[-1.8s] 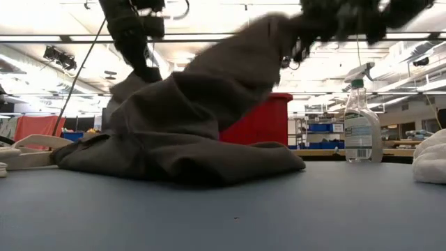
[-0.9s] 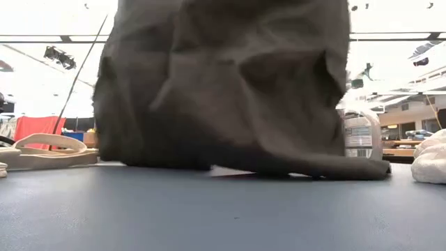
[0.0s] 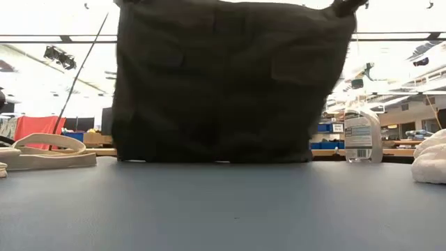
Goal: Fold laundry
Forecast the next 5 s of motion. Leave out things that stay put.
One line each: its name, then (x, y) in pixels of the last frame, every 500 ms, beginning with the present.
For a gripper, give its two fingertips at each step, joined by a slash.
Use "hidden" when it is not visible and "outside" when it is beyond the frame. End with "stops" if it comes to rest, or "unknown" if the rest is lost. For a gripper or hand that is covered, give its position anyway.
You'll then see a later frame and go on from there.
dark olive cargo shorts: (226, 85) (240, 120) (240, 165) (230, 166) (230, 166) (230, 166) (226, 166) (216, 165) (188, 160) (174, 157) (176, 157)
robot's left gripper: (140, 4)/(139, 3) (99, 64)/(98, 63) (129, 49)/(122, 31) (138, 98)/(142, 91) (98, 130)/(116, 129) (115, 162)/(131, 160) (126, 160)/(126, 160) (89, 129)/(90, 128) (52, 117)/(52, 117) (65, 116)/(66, 116) (96, 116)/(97, 116)
robot's right gripper: (339, 18)/(338, 19) (417, 41)/(410, 53) (348, 24)/(345, 40) (297, 146)/(302, 149) (234, 94)/(239, 102) (232, 87)/(238, 96) (202, 82)/(210, 90) (289, 123)/(290, 123) (297, 171)/(297, 171) (268, 136)/(268, 136) (192, 64)/(196, 69)

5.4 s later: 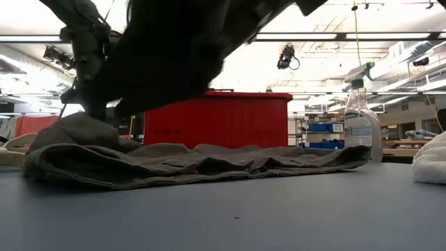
dark olive cargo shorts: (180, 159) (183, 158) (214, 120) (275, 105) (331, 122) (334, 137) (332, 145) (327, 149) (324, 151) (324, 151) (292, 152)
robot's left gripper: (100, 126)/(101, 126) (100, 127)/(100, 127) (79, 124)/(80, 124) (149, 62)/(150, 62) (224, 89)/(225, 89) (241, 115)/(243, 114) (207, 120)/(213, 117) (212, 113)/(219, 106) (209, 132)/(224, 127) (209, 148)/(226, 141) (198, 149)/(199, 149)
robot's right gripper: (108, 103)/(130, 115) (68, 198)/(104, 183) (214, 16)/(216, 21) outside (367, 47)/(371, 48) (401, 86)/(404, 85) (408, 113)/(441, 111) (414, 92)/(436, 88) (353, 77)/(363, 80) (337, 80)/(345, 82) (328, 85)/(334, 88)

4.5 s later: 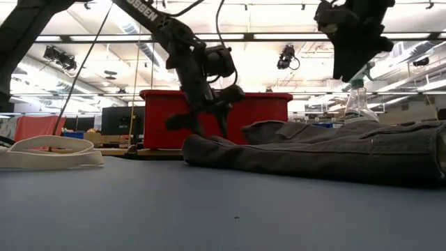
dark olive cargo shorts: (324, 151) (292, 152) (260, 153) (261, 156) (275, 158) (275, 158) (269, 158) (245, 159) (213, 159) (214, 146) (229, 115)
robot's left gripper: (209, 148)/(226, 141) (198, 149)/(199, 149) (158, 106)/(158, 106) (101, 128)/(109, 131) (191, 77)/(187, 71) (245, 107)/(226, 113) (274, 167)/(263, 192) (206, 169)/(204, 172) (157, 176)/(149, 181) (162, 176)/(152, 181) (182, 135)/(178, 136)
robot's right gripper: (337, 80)/(345, 82) (328, 85)/(334, 88) (305, 127)/(306, 128) (321, 161)/(322, 162) (308, 89)/(307, 94) (352, 74)/(332, 88) (405, 113)/(367, 118) (355, 97)/(328, 101) (339, 180)/(306, 166) (301, 184)/(289, 175) (361, 153)/(357, 155)

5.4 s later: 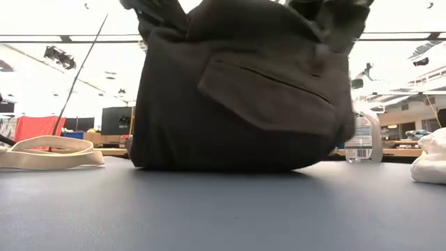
dark olive cargo shorts: (240, 91) (199, 120) (176, 139) (174, 145) (186, 146) (213, 146) (239, 146) (255, 146) (244, 146) stops
robot's left gripper: (190, 39)/(190, 34) (178, 76)/(179, 74) (151, 126)/(155, 125) (152, 126)/(160, 123) (144, 122)/(153, 118) (180, 104)/(187, 98) (192, 101)/(200, 94) (233, 129)/(241, 122) (215, 125)/(223, 117) (186, 143)/(205, 126) (190, 172)/(211, 155)
robot's right gripper: (337, 51)/(335, 56) (246, 77)/(247, 80) (215, 113)/(222, 117) (192, 110)/(199, 118) (208, 143)/(215, 146) (249, 139)/(253, 142) (298, 132)/(303, 138) (297, 70)/(303, 77) (308, 107)/(324, 121) (309, 120)/(345, 149) (300, 124)/(333, 154)

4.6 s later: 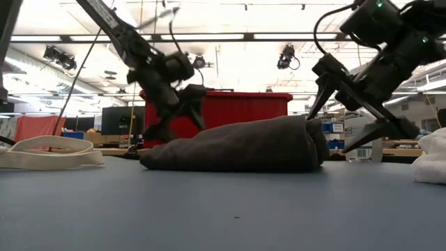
dark olive cargo shorts: (244, 146) (246, 146) (240, 146) (251, 113) (300, 82) (364, 67) (429, 52) (432, 62) (436, 71) (439, 80) (438, 84)
robot's left gripper: (184, 153)/(206, 134) (198, 168)/(217, 151) (206, 168)/(217, 159) (223, 142)/(224, 139) (259, 51)/(260, 46) outside outside outside outside outside outside
robot's right gripper: (308, 121)/(343, 151) (299, 130)/(331, 158) (272, 147)/(297, 172) (268, 134)/(271, 138) (353, 31)/(355, 37) outside outside outside outside outside outside

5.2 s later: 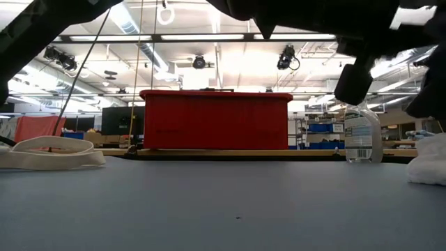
dark olive cargo shorts: (438, 85) (438, 89) (438, 95) (438, 99) (436, 104) (436, 123) stops
robot's left gripper: outside outside outside outside outside outside outside (312, 21)/(319, 4) (221, 65)/(226, 60) (206, 107)/(210, 102) (195, 106)/(198, 103)
robot's right gripper: outside outside outside outside outside outside outside outside (307, 20)/(310, 25) (258, 65)/(259, 67) (264, 72)/(266, 76)

